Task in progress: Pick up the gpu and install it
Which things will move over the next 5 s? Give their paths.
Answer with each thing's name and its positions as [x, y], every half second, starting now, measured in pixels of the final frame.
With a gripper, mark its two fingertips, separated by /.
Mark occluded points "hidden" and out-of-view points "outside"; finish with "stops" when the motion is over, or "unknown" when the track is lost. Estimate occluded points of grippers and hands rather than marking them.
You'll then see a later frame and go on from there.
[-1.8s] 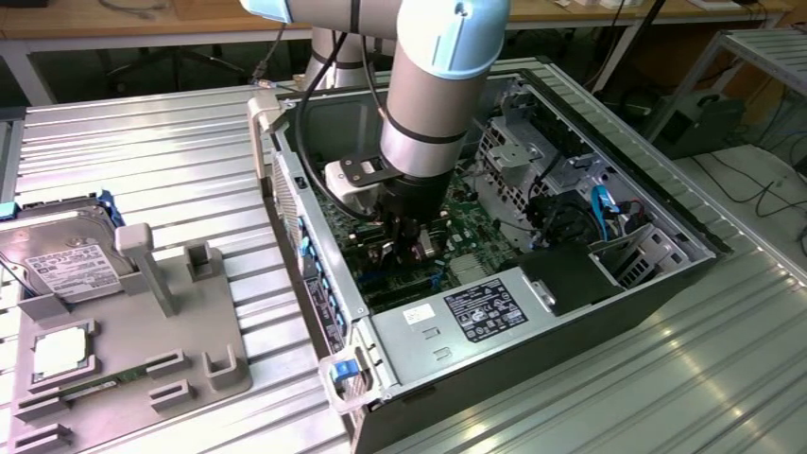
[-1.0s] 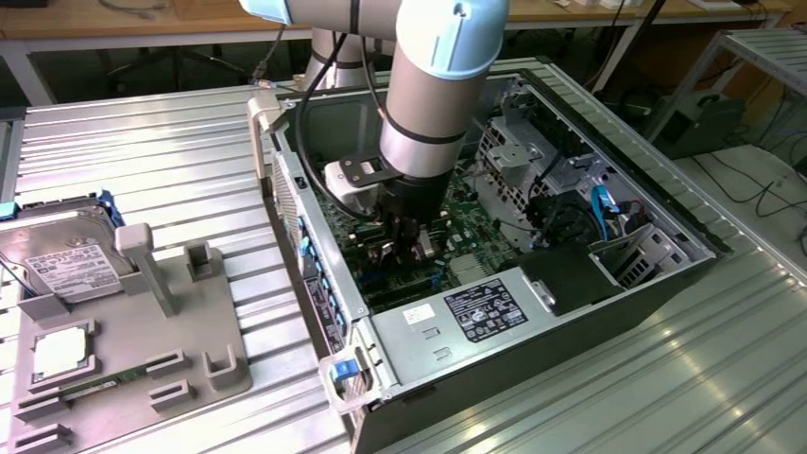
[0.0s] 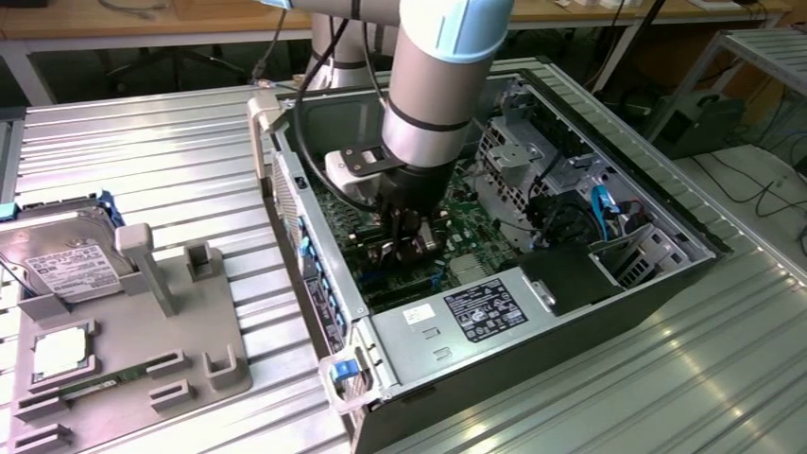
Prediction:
gripper: [389, 243]/[398, 259] [392, 232]/[401, 248] [393, 226]/[402, 243] [396, 232]/[399, 237] [397, 234]/[398, 235] [397, 234]/[398, 235] [397, 234]/[398, 235] [397, 235]/[397, 235] [378, 240]/[378, 240] [370, 243]/[370, 243] [359, 246]/[359, 247]

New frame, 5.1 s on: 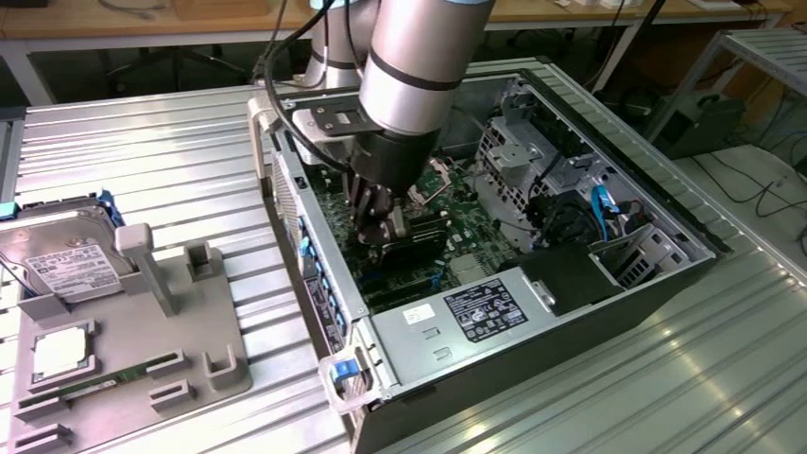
gripper: [356, 246]/[356, 247] [352, 244]/[352, 245] [349, 240]/[349, 240] [345, 239]/[345, 239] [341, 240]/[341, 241] [337, 240]/[337, 240] [334, 240]/[335, 241] [333, 242]/[333, 243] [336, 239]/[336, 239] [341, 236]/[342, 237] [354, 236]/[354, 236]

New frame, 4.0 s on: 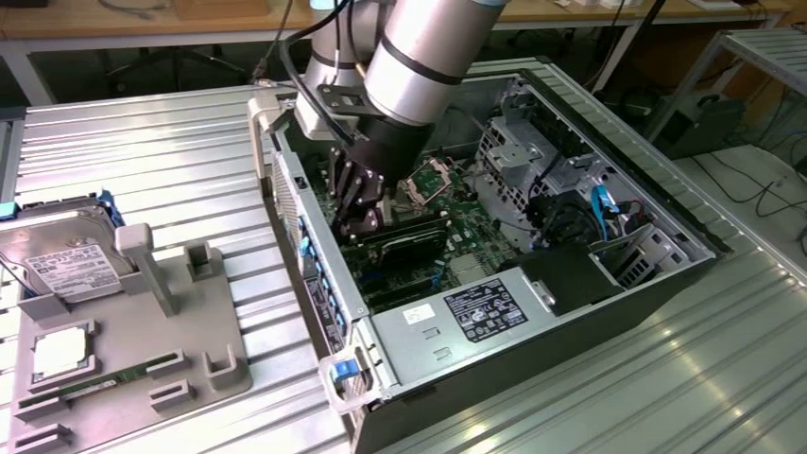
gripper: [336, 239]/[336, 239] [341, 236]/[342, 237] [354, 236]/[354, 236] [364, 235]/[364, 235] [366, 234]/[366, 234] [367, 229]/[367, 230] [370, 230]/[370, 230] [369, 234]/[369, 235] stops

